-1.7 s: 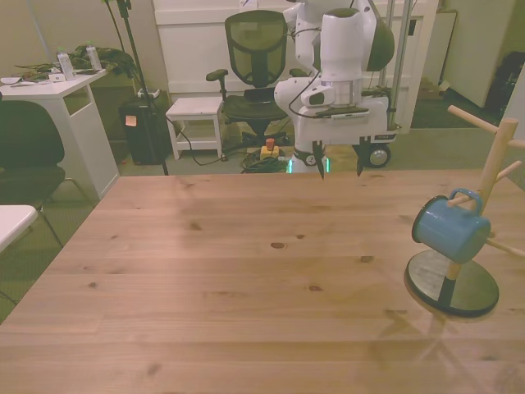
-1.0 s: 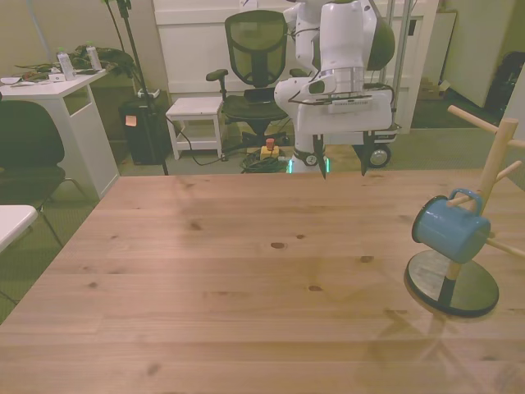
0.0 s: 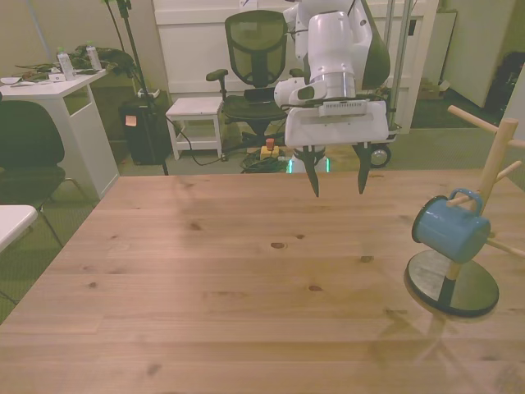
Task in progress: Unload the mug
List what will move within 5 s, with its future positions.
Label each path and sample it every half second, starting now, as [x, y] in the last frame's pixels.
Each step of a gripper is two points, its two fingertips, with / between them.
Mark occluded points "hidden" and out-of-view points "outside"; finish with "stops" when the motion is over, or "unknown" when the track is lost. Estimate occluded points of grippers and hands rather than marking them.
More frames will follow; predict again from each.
gripper: [320, 193]/[360, 190] [336, 209]/[379, 204] [361, 222]/[405, 215] [376, 231]/[420, 223] [397, 238]/[440, 230] [403, 246]/[447, 238] [407, 251]/[451, 241] [413, 247]/[444, 239] [423, 244]/[436, 241] [426, 240]/[427, 240] [428, 234]/[428, 234]

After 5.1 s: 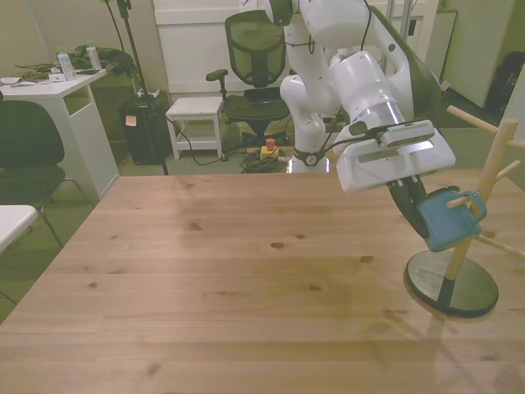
blue enamel mug: [450, 219] [450, 215] [450, 210] [447, 205] [435, 203] [391, 201] [316, 201] [273, 214] [265, 225] [260, 236] [259, 240]
gripper: [427, 233]/[427, 233] [426, 227]/[426, 227] [424, 222]/[424, 222] [421, 218]/[421, 218] [411, 213]/[411, 213] [367, 213]/[367, 213] [283, 207]/[283, 207] [246, 223]/[246, 223] [244, 230]/[244, 230] [242, 239]/[242, 239] [241, 242]/[241, 242]

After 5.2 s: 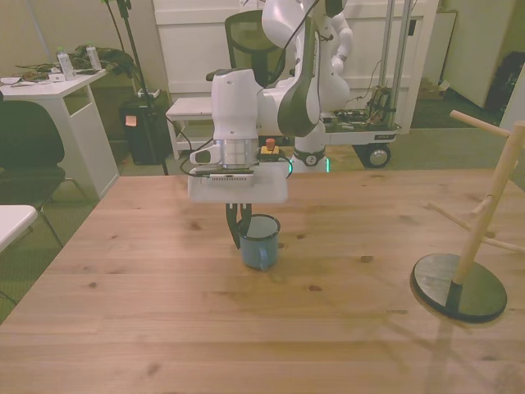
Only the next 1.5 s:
gripper: [242, 245]/[242, 245] [243, 245]/[243, 245] [235, 239]/[246, 239] [238, 194]/[270, 194]

